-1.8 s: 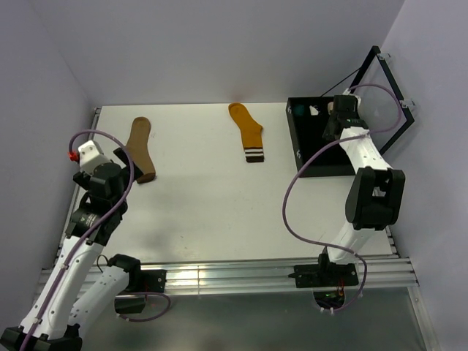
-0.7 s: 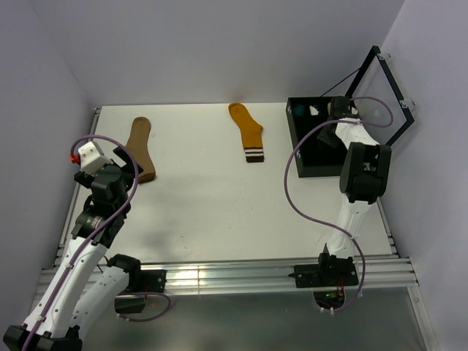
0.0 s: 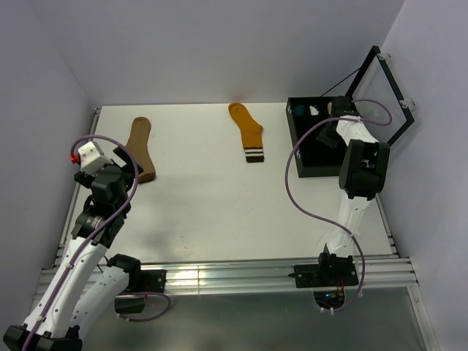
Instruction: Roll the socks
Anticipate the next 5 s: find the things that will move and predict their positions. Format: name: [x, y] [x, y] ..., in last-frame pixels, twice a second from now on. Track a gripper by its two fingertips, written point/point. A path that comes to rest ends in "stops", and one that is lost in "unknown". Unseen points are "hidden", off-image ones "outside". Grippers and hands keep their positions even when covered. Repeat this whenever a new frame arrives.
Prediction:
robot's right gripper: [320, 146]/[324, 149] [319, 147]/[324, 149] [319, 147]/[323, 150] [318, 143]/[328, 148] [316, 141]/[326, 147] [323, 134]/[333, 140] [326, 129]/[336, 135] [328, 137]/[328, 137] [327, 139]/[327, 139] [326, 139]/[330, 141] [326, 132]/[333, 137]

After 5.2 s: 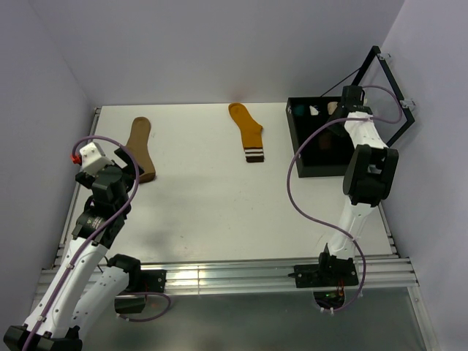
mustard sock with striped cuff: [249, 132] [249, 132] [249, 132] [248, 133] [246, 136] [243, 140] [226, 160] [218, 168] [223, 173] [228, 179] [228, 179]
robot's left gripper: [105, 172]/[130, 157] [105, 172]/[130, 157] [106, 172]/[130, 157] [104, 171]/[128, 156] [106, 170]/[130, 156] [109, 170]/[133, 157] [111, 171]/[136, 158] [112, 171]/[137, 158] [113, 170]/[138, 158] [117, 170]/[142, 158] [124, 172]/[148, 160]
robot's right gripper: [328, 130]/[332, 133] [328, 140]/[328, 140] [327, 138]/[331, 140] [288, 110]/[301, 112] [252, 140]/[260, 140] [240, 166]/[247, 166] [207, 193]/[213, 191] [212, 160]/[218, 156] [229, 173]/[236, 171] [232, 176]/[243, 175] [223, 171]/[245, 164]

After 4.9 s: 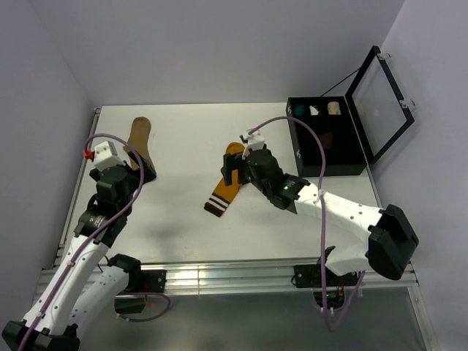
robot's left gripper: [123, 171]/[148, 160] [124, 173]/[148, 161] [124, 173]/[148, 161] [124, 173]/[149, 162] [136, 173]/[159, 163] [160, 192]/[180, 182] [173, 202]/[190, 193] [187, 208]/[198, 199] [192, 204]/[199, 197] [196, 199]/[201, 194] [200, 197]/[200, 197]
robot's right gripper: [223, 169]/[246, 162] [214, 200]/[228, 188] [212, 218]/[221, 206] [208, 210]/[211, 206] [202, 210]/[202, 210] [203, 204]/[203, 204] [203, 203]/[203, 203] [203, 203]/[203, 203] [203, 202]/[203, 202] [202, 203]/[202, 203] [199, 203]/[204, 202]

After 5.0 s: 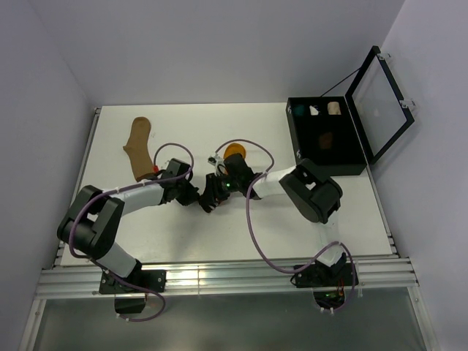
robot's left gripper: [199, 197]/[199, 197] [199, 198]/[199, 198] [199, 199]/[199, 199] [194, 198]/[197, 195] [187, 200]/[195, 192] [193, 207]/[200, 200] [201, 200]/[204, 196] [204, 198]/[206, 196] stops
robot's right gripper: [199, 203]/[203, 202] [199, 210]/[207, 203] [204, 212]/[208, 208] [206, 207]/[206, 207] [208, 204]/[208, 204] [209, 202]/[209, 202] [210, 202]/[210, 202] [210, 198]/[216, 199] [212, 198]/[219, 193] [208, 203]/[213, 197] [209, 204]/[214, 198]

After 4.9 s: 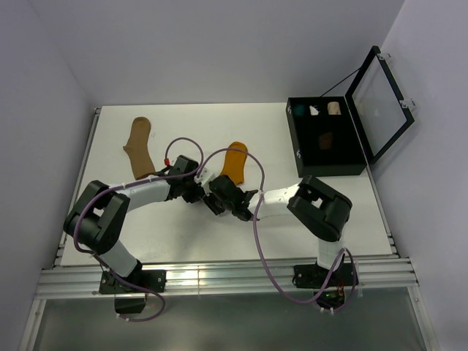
robot's left gripper: [204, 198]/[206, 196] [200, 199]/[207, 193] [194, 196]/[202, 187] [203, 202]/[212, 194] [211, 198]/[219, 191] [220, 195]/[221, 194] [219, 196]/[219, 196] [215, 196]/[215, 196] stops
robot's right gripper: [208, 204]/[214, 198] [213, 201]/[213, 201] [223, 201]/[223, 201] [227, 201]/[227, 201] [227, 201]/[227, 201] [227, 201]/[227, 201] [231, 189]/[235, 189] [233, 178]/[237, 178] [235, 176]/[241, 176] [216, 198]/[225, 192] [219, 201]/[223, 198]

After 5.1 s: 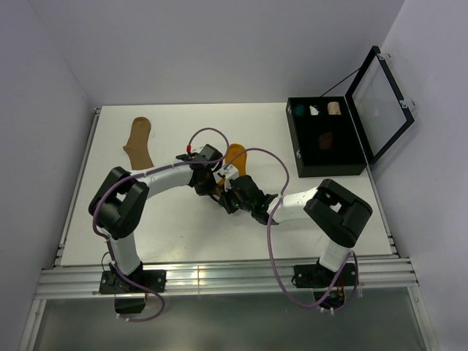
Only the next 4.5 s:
robot's left gripper: [211, 193]/[212, 193] [202, 192]/[213, 186] [204, 196]/[214, 189] [211, 193]/[214, 191] [212, 191]/[214, 190] [210, 192]/[211, 191] [210, 192]/[211, 191] [209, 192]/[211, 191] [196, 192]/[208, 183] [203, 192]/[214, 183]
robot's right gripper: [220, 200]/[220, 200] [223, 197]/[223, 197] [224, 197]/[224, 197] [224, 197]/[224, 197] [226, 194]/[231, 193] [219, 197]/[226, 192] [214, 200]/[221, 193] [218, 198]/[218, 198] [221, 198]/[221, 198] [226, 199]/[226, 199]

